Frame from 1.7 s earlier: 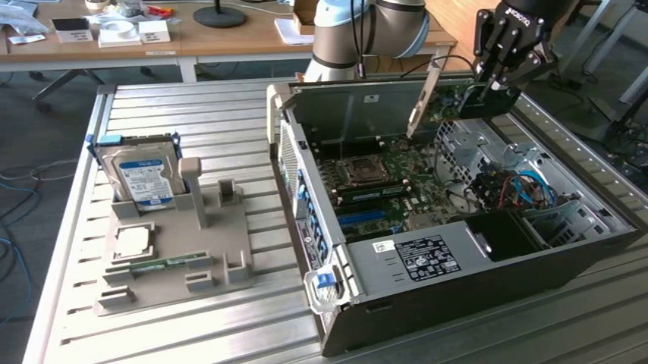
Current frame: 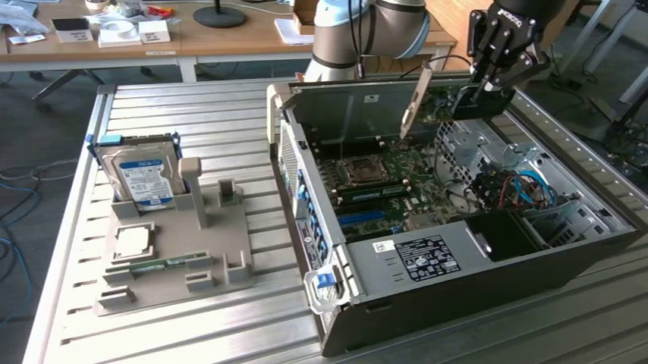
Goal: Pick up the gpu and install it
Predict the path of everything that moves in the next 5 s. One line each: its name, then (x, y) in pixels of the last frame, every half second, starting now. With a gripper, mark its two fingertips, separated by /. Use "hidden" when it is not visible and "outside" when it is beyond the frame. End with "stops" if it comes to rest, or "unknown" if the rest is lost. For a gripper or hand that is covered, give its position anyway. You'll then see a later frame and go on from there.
graphics card: (457, 100) (451, 101) (447, 103) (447, 103) (444, 107) (442, 110) (440, 114) (439, 114) (438, 115) (434, 116) (430, 118)
black two-finger gripper: (475, 101)/(472, 96) (469, 102)/(466, 97) (465, 103)/(462, 98) (465, 103)/(462, 98) (462, 107)/(459, 102) (459, 110)/(456, 105) (457, 114)/(454, 109) (456, 114)/(453, 109) (455, 115)/(452, 110) (451, 116)/(448, 111) (448, 118)/(445, 113)

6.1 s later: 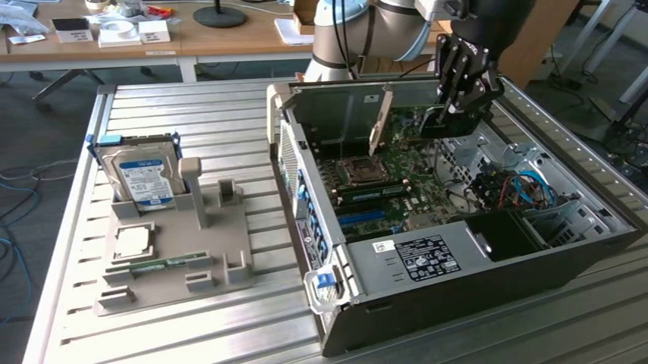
graphics card: (422, 122) (421, 124) (420, 126) (419, 127) (419, 128) (418, 129) (418, 130) (417, 130) (415, 132) (413, 134) (411, 136)
black two-finger gripper: (439, 122)/(437, 117) (439, 124)/(437, 119) (438, 126)/(436, 121) (437, 127)/(435, 122) (437, 128)/(435, 123) (436, 129)/(434, 124) (435, 130)/(433, 125) (434, 130)/(432, 125) (433, 132)/(431, 127) (431, 134)/(429, 129) (429, 136)/(427, 131)

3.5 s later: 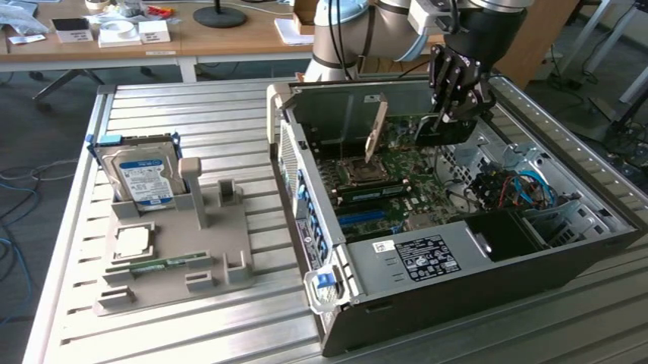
graphics card: (417, 130) (415, 132) (413, 134) (411, 136) (411, 137) (410, 138) (409, 139) (409, 140) stops
black two-finger gripper: (434, 130)/(432, 125) (433, 132)/(431, 127) (431, 134)/(429, 129) (429, 136)/(427, 131) (429, 137)/(427, 132) (428, 138)/(426, 133) (428, 138)/(426, 133) (427, 139)/(425, 134) (426, 141)/(424, 136) stops

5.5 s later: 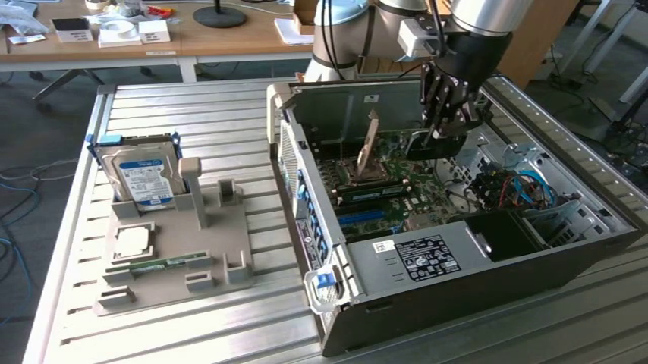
graphics card: (407, 146) (406, 147) (405, 148) (404, 149) (403, 150) (402, 152) (401, 153) stops
black two-finger gripper: (424, 146)/(422, 141) (423, 147)/(421, 142) (422, 148)/(420, 143) (421, 149)/(419, 144) (421, 150)/(419, 145) (420, 152)/(418, 147) (419, 153)/(417, 148) stops

